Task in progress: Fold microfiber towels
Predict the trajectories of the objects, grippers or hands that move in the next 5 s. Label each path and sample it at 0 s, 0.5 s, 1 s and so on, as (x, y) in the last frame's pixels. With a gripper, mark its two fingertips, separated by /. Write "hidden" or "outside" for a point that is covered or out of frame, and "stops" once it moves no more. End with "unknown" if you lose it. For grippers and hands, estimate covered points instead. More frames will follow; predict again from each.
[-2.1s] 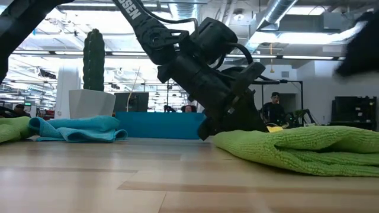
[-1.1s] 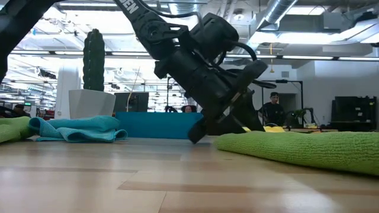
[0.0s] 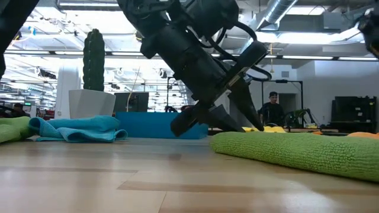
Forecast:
green microfiber towel: (311, 153) (295, 149) (284, 146) (279, 146) (278, 146) (279, 145) (257, 138) (222, 110) (186, 72) (159, 90) (152, 102)
robot's left gripper: (250, 140)/(261, 132) (215, 93)/(224, 86) (215, 75)/(223, 68) (254, 90)/(262, 81) (250, 102)/(258, 94) (243, 108)/(252, 100) (216, 93)/(223, 81) outside outside outside outside
robot's right gripper: outside outside (326, 99)/(332, 105) (377, 95)/outside (322, 135)/(361, 147) (313, 158)/(349, 164) (299, 152)/(301, 153) (237, 88)/(239, 89) (193, 34)/(194, 35) (164, 62)/(165, 63) (154, 72)/(155, 74)

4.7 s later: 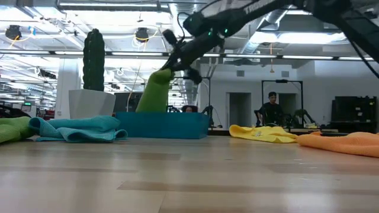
green microfiber towel: (153, 99) (150, 104) (146, 102) (151, 106) (150, 108) (151, 111) (160, 115) (168, 119) hidden hidden hidden
robot's left gripper: outside outside outside outside outside outside outside outside outside outside (77, 33)/(82, 21)
robot's right gripper: (159, 71)/(160, 72) (157, 78)/(158, 79) (153, 74)/(153, 75) (157, 84)/(158, 85) (153, 78)/(153, 79) (156, 93)/(157, 94) (171, 109)/(173, 110) (179, 109)/(185, 115) (188, 102)/(196, 106) (204, 78)/(208, 82) (231, 39)/(232, 49)

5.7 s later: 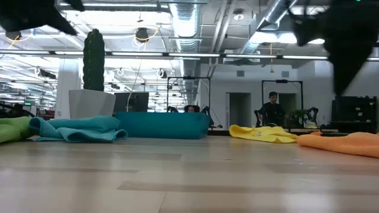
orange microfiber towel: (352, 144) (352, 144) (352, 144) (354, 144) (354, 124) (355, 143) (354, 148) stops
robot's left gripper: (78, 34)/(86, 13) (133, 21)/outside (135, 24)/outside (134, 26)/(141, 2) (155, 28)/(163, 7) (203, 41)/(208, 19) (268, 55)/(269, 49) (320, 118)/(314, 127) (294, 145)/(287, 154) (305, 140)/(302, 146) (302, 149)/(299, 153)
robot's right gripper: (336, 93)/(338, 95) (354, 123)/(355, 124) (364, 138)/(360, 138) outside (310, 88)/(310, 88) outside outside outside outside stops

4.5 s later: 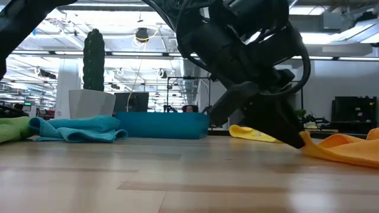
orange microfiber towel: (357, 149) (357, 148) (339, 121) (306, 80) (270, 68) (235, 64) (221, 62) (230, 76) (206, 101) (213, 119) (215, 127)
robot's left gripper: (305, 140)/(302, 146) (302, 149)/(299, 153) (242, 130)/(241, 130) outside outside outside outside outside (87, 28)/(87, 28) (130, 59)/(130, 59) (136, 65)/(136, 65)
robot's right gripper: outside outside outside outside outside outside outside outside outside (310, 90)/(309, 90) (307, 44)/(306, 46)

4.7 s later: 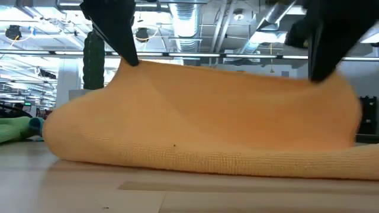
orange microfiber towel: (216, 127) (214, 128) (216, 132) (218, 136) (217, 140) (218, 146) (220, 150) (220, 152) stops
robot's left gripper: (135, 65)/(135, 65) (138, 65)/(138, 65) (139, 74)/(139, 74) (135, 90)/(135, 90) (143, 97)/(143, 97) (148, 103)/(148, 103) (146, 117)/(146, 117) (146, 115)/(150, 119) (168, 63)/(174, 55) (138, 76)/(138, 76) (108, 130)/(108, 130)
robot's right gripper: (316, 80)/(315, 81) (306, 76)/(305, 77) (329, 61)/(327, 62) (318, 68)/(317, 69) (315, 111)/(314, 111) (290, 113)/(289, 113) (283, 113)/(282, 114) (279, 113)/(279, 114) (256, 51)/(259, 59) (282, 75)/(282, 76) (324, 171)/(323, 171)

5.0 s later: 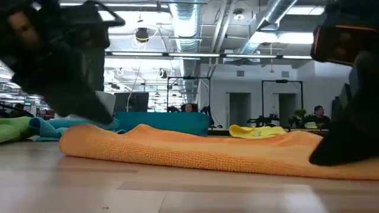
orange microfiber towel: (221, 153) (222, 153) (223, 154) (224, 154) (224, 154) (225, 154) (226, 154) (224, 154) (224, 154) (223, 150) (210, 143)
robot's left gripper: (111, 124)/(111, 124) (100, 161)/(100, 161) (102, 160)/(102, 160) (107, 150)/(107, 150) (93, 123)/(93, 123) (86, 163)/(86, 163) (78, 168)/(78, 168) stops
robot's right gripper: (322, 167)/(321, 168) (332, 152)/(331, 152) outside outside (371, 111)/(370, 113) outside outside outside outside (373, 122)/(370, 122) (260, 89)/(259, 89)

